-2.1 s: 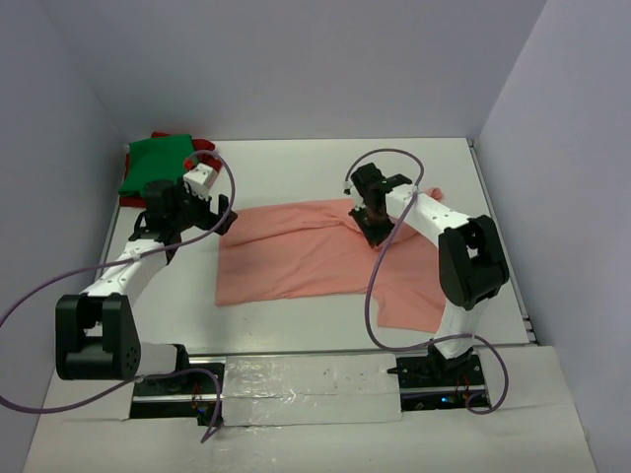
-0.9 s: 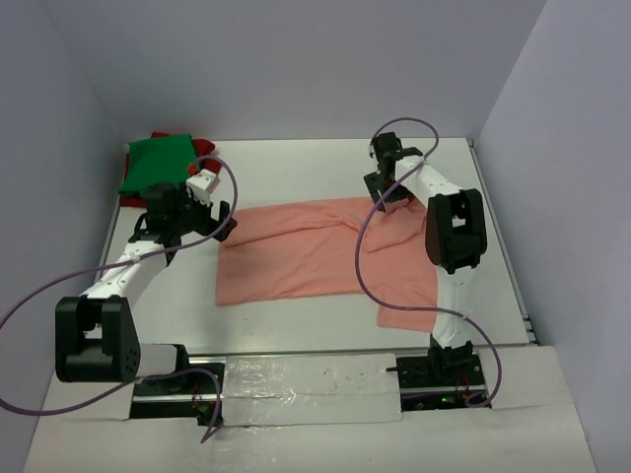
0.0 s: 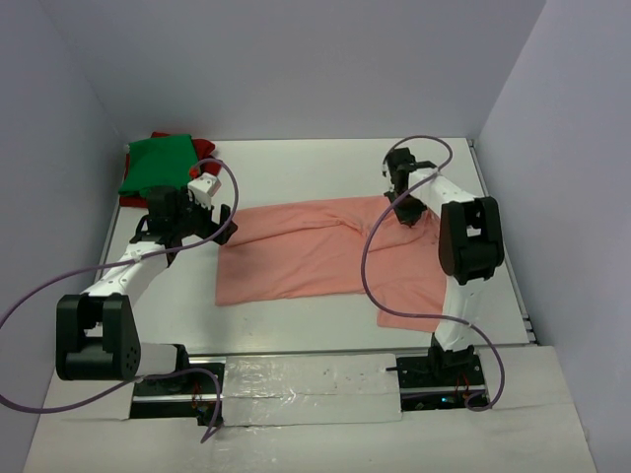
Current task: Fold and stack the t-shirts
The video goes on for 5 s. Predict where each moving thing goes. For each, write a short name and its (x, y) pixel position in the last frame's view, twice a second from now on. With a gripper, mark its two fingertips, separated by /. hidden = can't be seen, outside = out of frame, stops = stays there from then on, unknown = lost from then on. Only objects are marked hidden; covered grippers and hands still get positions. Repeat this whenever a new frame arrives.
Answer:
left gripper: (223, 244)/(238, 227) (223, 246)/(238, 229) (224, 249)/(239, 233) (224, 250)/(240, 235) (224, 250)/(240, 235) (224, 250)/(240, 234) (224, 249)/(240, 234) (224, 249)/(240, 234) (224, 250)/(240, 234) (223, 251)/(239, 236) (222, 255)/(238, 244)
right gripper: (408, 226)/(413, 225) (414, 231)/(422, 229) (417, 249)/(432, 243) (411, 235)/(419, 232) (399, 226)/(404, 225) (403, 251)/(408, 250) (402, 252)/(407, 251) (396, 238)/(401, 237) (398, 260)/(403, 258) (396, 271)/(402, 268) (393, 240)/(413, 233)

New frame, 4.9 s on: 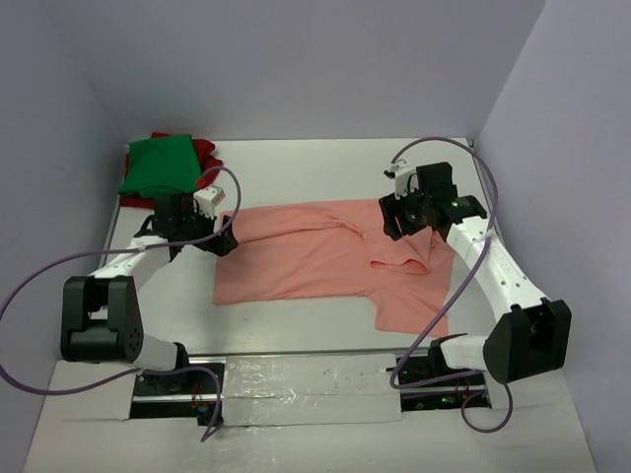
left gripper: (222, 256)/(238, 244) (223, 249)/(239, 239) (226, 238)/(242, 230) (228, 232)/(244, 226) (225, 236)/(241, 233) (225, 237)/(236, 236) (226, 239)/(233, 237) (224, 246)/(234, 243) (221, 255)/(236, 253) (220, 257)/(236, 254) (220, 244)/(233, 241)

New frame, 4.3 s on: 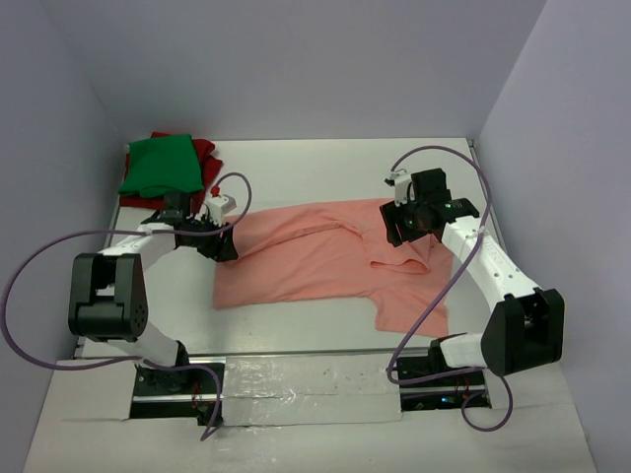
left gripper: (220, 261)/(238, 258) (220, 249)/(234, 246) (221, 237)/(231, 234) (222, 224)/(229, 221) (228, 208)/(233, 205) (232, 195)/(240, 192) (222, 219)/(235, 215) (205, 259)/(219, 253) (205, 270)/(219, 268) (207, 270)/(220, 271) (210, 270)/(219, 271)
right gripper: (395, 246)/(414, 239) (397, 245)/(412, 240) (400, 244)/(411, 240) (401, 242)/(409, 240) (402, 242)/(409, 240) (401, 244)/(410, 240) (396, 250)/(414, 242) (398, 257)/(416, 248) (411, 281)/(426, 268) (419, 289)/(431, 275) (422, 290)/(433, 276)

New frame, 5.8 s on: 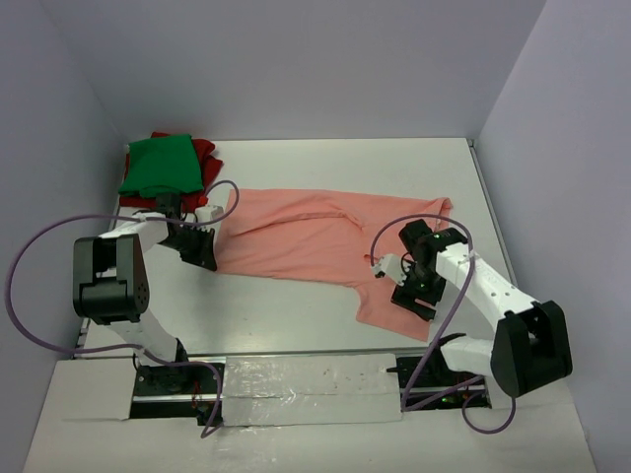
salmon pink t-shirt: (341, 247) (341, 247) (341, 247) (341, 247) (341, 247) (341, 247) (341, 247) (342, 247) (342, 247) (345, 243) (349, 232)
left gripper: (212, 270)/(216, 270) (212, 271)/(216, 271) (212, 270)/(216, 270) (211, 269)/(215, 269) (211, 268)/(215, 268) (210, 267)/(214, 267) (209, 266)/(213, 265) (209, 266)/(213, 265) (209, 262)/(213, 260) (208, 247)/(212, 245) (209, 220)/(213, 218)
right gripper: (428, 320)/(437, 304) (422, 330)/(432, 306) (416, 329)/(427, 304) (414, 322)/(426, 300) (399, 318)/(409, 299) (381, 323)/(389, 306) (363, 327)/(369, 312) (367, 315)/(370, 309) (375, 310)/(378, 306) (384, 291)/(387, 287) (391, 250)/(394, 246)

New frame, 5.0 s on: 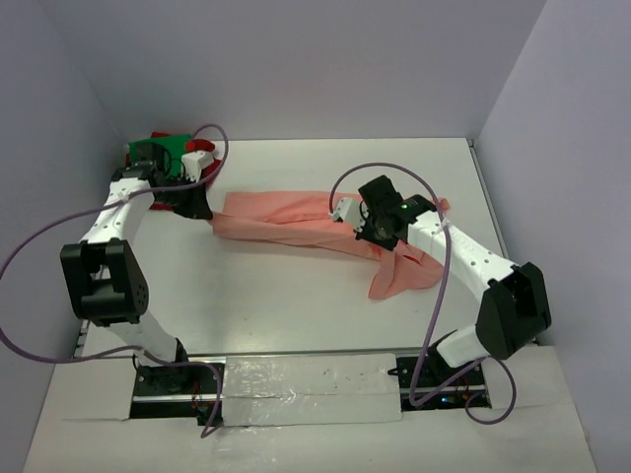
salmon pink t-shirt: (349, 233) (347, 228) (346, 222) stops
left gripper: (209, 220)/(213, 218) (229, 209)/(231, 207) (231, 205)/(234, 203) (227, 198)/(239, 199) (223, 204)/(238, 205) (221, 203)/(235, 198) (222, 206)/(236, 201) stops
right gripper: (391, 250)/(394, 246) (390, 229)/(393, 226) (391, 211)/(394, 209) (387, 195)/(391, 192) (381, 212)/(392, 200) (391, 242)/(403, 227) (392, 263)/(403, 248) (388, 262)/(397, 250) (388, 258)/(394, 251) (389, 249)/(393, 246) (391, 234)/(395, 232)

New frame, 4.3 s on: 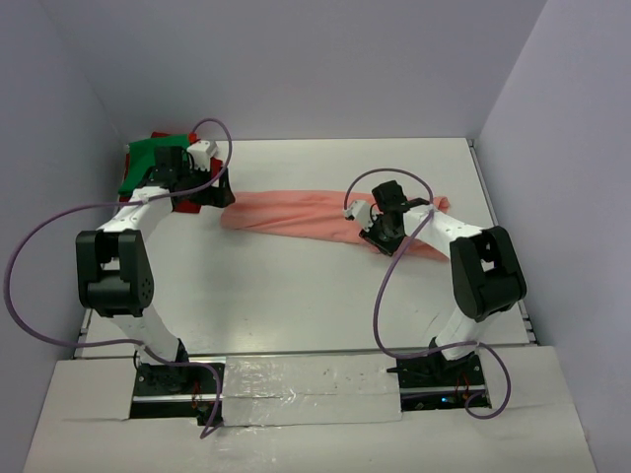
left gripper: (222, 208)/(236, 201) (222, 209)/(236, 202) (222, 210)/(236, 203) (222, 210)/(236, 203) (223, 214)/(238, 206) (238, 218)/(255, 205) (255, 222)/(272, 210) (263, 216)/(278, 206) (268, 218)/(282, 215) (271, 216)/(282, 213) (264, 209)/(270, 207)
right gripper: (388, 255)/(392, 252) (390, 241)/(394, 238) (393, 226)/(396, 224) (405, 212)/(409, 210) (418, 212)/(427, 209) (419, 204)/(431, 201) (410, 216)/(419, 213) (401, 225)/(408, 223) (395, 225)/(401, 223) stops

